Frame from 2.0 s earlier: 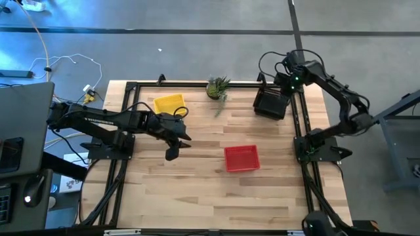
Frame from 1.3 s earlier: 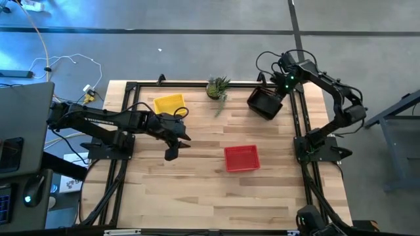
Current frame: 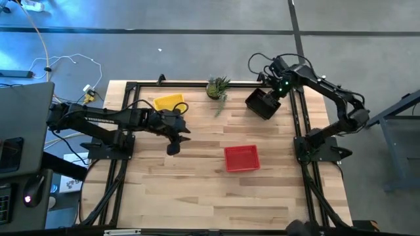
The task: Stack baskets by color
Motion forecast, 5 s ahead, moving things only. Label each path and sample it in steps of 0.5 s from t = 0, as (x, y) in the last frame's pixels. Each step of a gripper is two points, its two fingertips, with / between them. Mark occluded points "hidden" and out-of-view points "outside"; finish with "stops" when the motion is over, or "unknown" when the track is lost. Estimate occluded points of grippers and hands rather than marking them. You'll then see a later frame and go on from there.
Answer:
robot's right gripper: (270, 100)/(272, 98) (261, 121)/(263, 119) (265, 122)/(268, 119) (272, 112)/(275, 110) (272, 112)/(275, 110) (260, 122)/(262, 119) (243, 134)/(244, 130) (242, 143)/(243, 138) (242, 150)/(242, 143) (242, 152)/(242, 146) (249, 146)/(249, 146)

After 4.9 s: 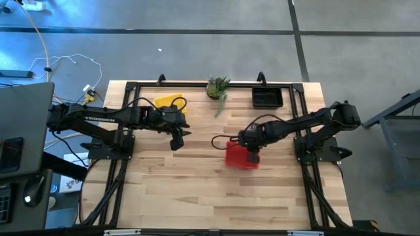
red basket: (242, 155) (247, 149) (258, 138) (267, 131) stops
yellow basket: (170, 107) (170, 107) (170, 107) (170, 107) (170, 107) (170, 107) (170, 107) (170, 107) (170, 107) (171, 109) (179, 120)
robot's left gripper: (190, 127)/(191, 132) (190, 127)/(191, 133) (190, 127)/(191, 133) (189, 127)/(190, 133) (189, 127)/(190, 133) (189, 127)/(190, 132) (184, 119)/(185, 125) (176, 110)/(179, 117) (171, 111)/(173, 117) (171, 116)/(173, 122) (177, 131)/(177, 132)
robot's right gripper: (248, 148)/(248, 146) (255, 141)/(255, 141) (267, 129)/(267, 129) (273, 123)/(273, 123) (272, 120)/(272, 120) (272, 122)/(272, 120) (272, 121)/(273, 117) (269, 120)/(270, 116) (261, 125)/(263, 121) (259, 130)/(261, 125) (254, 135)/(256, 130)

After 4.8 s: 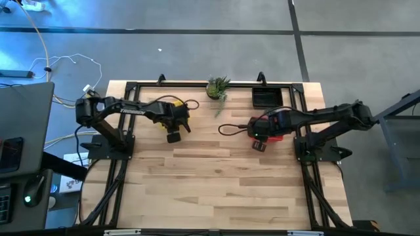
yellow basket: (174, 114) (190, 132) (204, 143) (218, 139) (222, 128) (221, 125) (220, 125) (220, 125) (214, 135) (215, 133) (215, 132)
robot's left gripper: (175, 126)/(176, 128) (186, 143)/(186, 144) (201, 155)/(201, 156) (214, 152)/(214, 152) (221, 138)/(221, 139) (220, 135)/(220, 136) (219, 137)/(219, 138) (216, 134)/(215, 140) (210, 140)/(209, 145) (205, 136)/(204, 142) (213, 149)/(211, 154)
robot's right gripper: (256, 133)/(258, 129) (249, 136)/(251, 132) (243, 134)/(245, 130) (241, 129)/(244, 125) (244, 117)/(247, 113) (245, 115)/(248, 111) (244, 116)/(247, 113) (245, 117)/(248, 114) (247, 123)/(250, 120) stops

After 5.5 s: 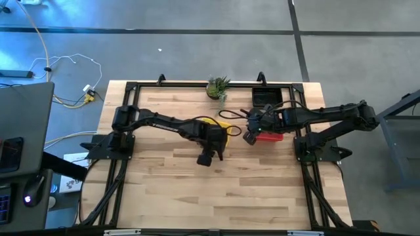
robot's left gripper: (216, 147)/(214, 153) (220, 141)/(219, 147) (217, 147)/(216, 152) (215, 140)/(214, 146) (203, 140)/(202, 146) (191, 135)/(191, 141) (179, 128)/(180, 134) (169, 122)/(170, 128) (165, 122)/(167, 127) (167, 121)/(168, 126) (170, 131)/(170, 137)
robot's right gripper: (247, 125)/(249, 122) (247, 126)/(250, 122) (247, 127)/(250, 123) (256, 122)/(258, 117) (253, 134)/(254, 130) (255, 139)/(255, 134) (263, 135)/(263, 130) (268, 131)/(269, 126) (265, 131)/(266, 127) (266, 127)/(268, 123) (265, 131)/(266, 127)

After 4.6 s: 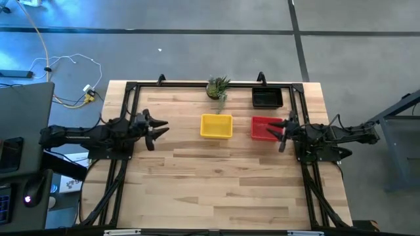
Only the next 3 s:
robot's left gripper: (168, 123)/(169, 128) (170, 131)/(170, 137) stops

